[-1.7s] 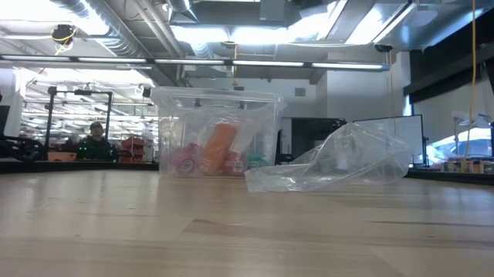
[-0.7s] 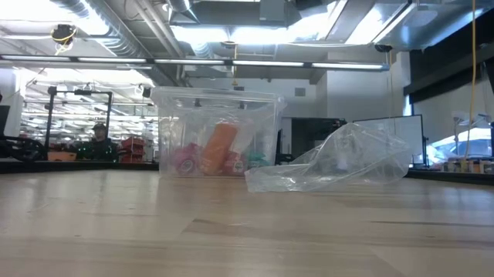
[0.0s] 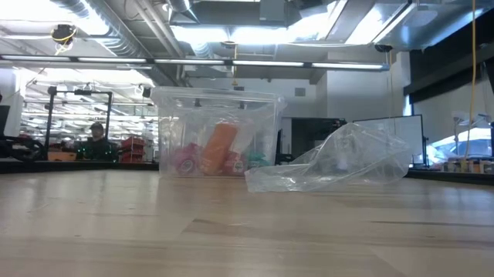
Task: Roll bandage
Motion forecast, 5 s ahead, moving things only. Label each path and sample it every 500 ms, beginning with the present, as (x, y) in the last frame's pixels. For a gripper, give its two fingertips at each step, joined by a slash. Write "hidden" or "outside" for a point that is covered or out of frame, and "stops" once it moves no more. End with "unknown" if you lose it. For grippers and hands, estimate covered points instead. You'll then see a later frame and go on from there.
brown elastic bandage: hidden hidden hidden hidden hidden hidden hidden hidden (240, 65) (231, 92) (224, 78)
robot's left gripper: outside outside outside outside outside outside outside outside (227, 68)/(227, 68) (217, 73)/(217, 73) (205, 55)/(205, 55)
robot's right gripper: outside outside outside outside outside outside outside outside (263, 45)/(262, 46) (266, 57)/(263, 62) (262, 44)/(249, 64)

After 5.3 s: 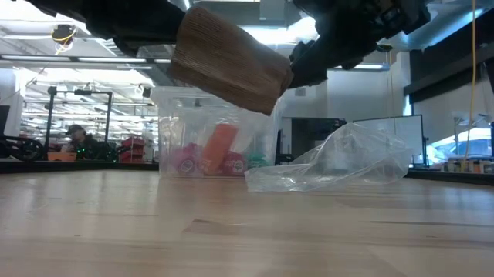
brown elastic bandage: (230, 62) (230, 64) (230, 66) (227, 66) (225, 65) (222, 64) (213, 80) (202, 129) (200, 164) (204, 171) (209, 177)
robot's left gripper: (203, 49)/(203, 49) (204, 54)/(204, 54) (204, 54)/(204, 53) (208, 55)/(208, 54) (212, 54)/(212, 53) (200, 34)/(200, 33) outside (190, 30)/(190, 29) (200, 110)/(201, 110) (205, 145)/(205, 144) (215, 158)/(215, 158)
robot's right gripper: (291, 71)/(275, 86) (288, 67)/(273, 80) (288, 67)/(273, 80) (291, 53)/(273, 74) (274, 70)/(264, 82) (264, 74)/(264, 75) (259, 87)/(258, 87) (226, 128)/(226, 127) (239, 164)/(239, 163) (250, 165)/(250, 164) (261, 165)/(251, 144)

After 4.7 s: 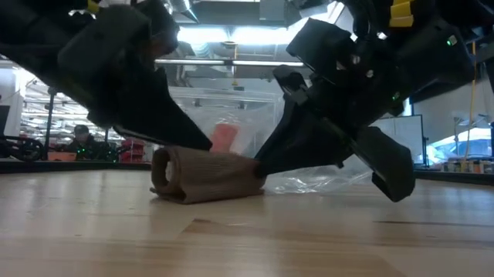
brown elastic bandage: (207, 175) (211, 177) (211, 177) (211, 177) (215, 176) (225, 175) (244, 178) (256, 181) stops
robot's left gripper: (207, 163)/(207, 163) (224, 175)/(225, 175) (217, 73)/(217, 72) (153, 159)/(153, 159) (175, 189)/(175, 190) (155, 233)/(155, 234) stops
robot's right gripper: (256, 172)/(254, 167) (272, 166)/(257, 136) (231, 137)/(218, 114) (230, 162)/(209, 153) (239, 170)/(215, 158) (257, 169)/(228, 161) (316, 157)/(271, 155) (282, 166)/(246, 162) (388, 172)/(330, 166) (320, 161)/(278, 150) (278, 169)/(248, 157)

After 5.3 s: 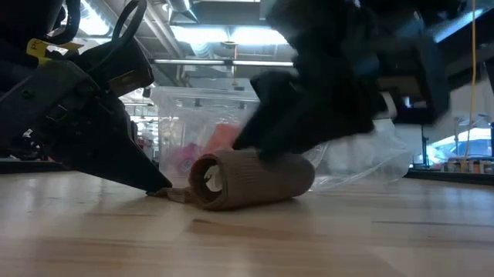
brown elastic bandage: (248, 179) (245, 180) (247, 180) (239, 176) (235, 174) (232, 173) (226, 174) (222, 175) (217, 174) (213, 174) (208, 170)
robot's left gripper: (157, 231)/(157, 232) (162, 190)/(162, 190) (200, 193)/(200, 193) (191, 215)/(191, 216) (191, 173)/(191, 173) (228, 120)/(228, 120) (218, 170)/(219, 170) (211, 179)/(211, 180) (212, 158)/(213, 158) (198, 173)/(198, 173) (190, 180)/(191, 181)
robot's right gripper: (259, 155)/(235, 147) (309, 106)/(274, 110) (308, 152)/(268, 149) (273, 165)/(244, 158) (252, 178)/(232, 170) (230, 160)/(216, 154) (221, 155)/(212, 148) (249, 123)/(231, 122) (217, 172)/(210, 161) (207, 160)/(202, 153) (204, 125)/(199, 123)

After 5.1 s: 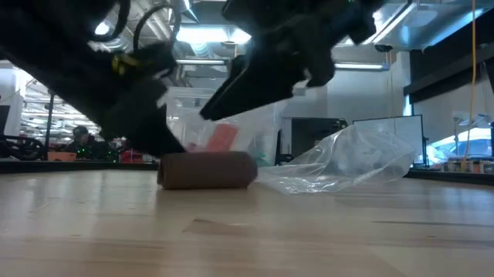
clear plastic bag: (343, 162) (343, 162) (343, 162) (343, 162) (360, 156) (390, 138) (388, 87) (386, 36) (385, 28) (383, 30) (365, 52)
robot's left gripper: (186, 181)/(187, 182) (177, 163)/(178, 163) (182, 115)/(182, 115) (187, 120)/(187, 119) (188, 118)/(188, 118) (214, 80)/(215, 79) (240, 66)/(244, 57) (252, 55)/(257, 45) (263, 40)/(267, 29) (267, 23)/(270, 17) (262, 40)/(262, 40)
robot's right gripper: (208, 116)/(202, 115) (299, 76)/(283, 81) (339, 98)/(328, 101) (314, 178)/(289, 171) (294, 220)/(293, 218) (331, 124)/(331, 124) outside outside outside outside outside

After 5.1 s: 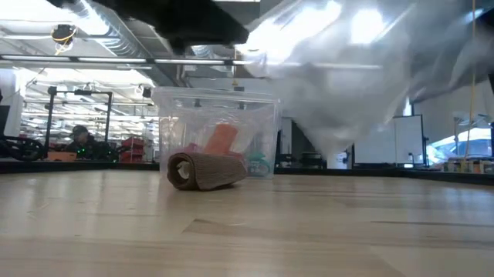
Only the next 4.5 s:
clear plastic bag: (359, 60) (329, 85) (317, 92) (312, 90) (307, 88) (310, 91) (306, 99) (296, 103) (299, 102) (305, 101)
robot's left gripper: (248, 50)/(248, 50) (231, 68)/(231, 68) (232, 62)/(232, 62) (230, 61)/(230, 61) (229, 62)/(229, 62) (227, 59)/(227, 59) (224, 66)/(224, 66) (221, 71)/(221, 71) (223, 68)/(223, 68) (225, 64)/(225, 64)
robot's right gripper: outside outside (255, 22)/(245, 27) (238, 46)/(231, 46) (235, 42)/(233, 43) (258, 36)/(256, 36) (311, 29)/(309, 30) (339, 39)/(331, 39) (337, 6)/(320, 10) (320, 3)/(295, 10)

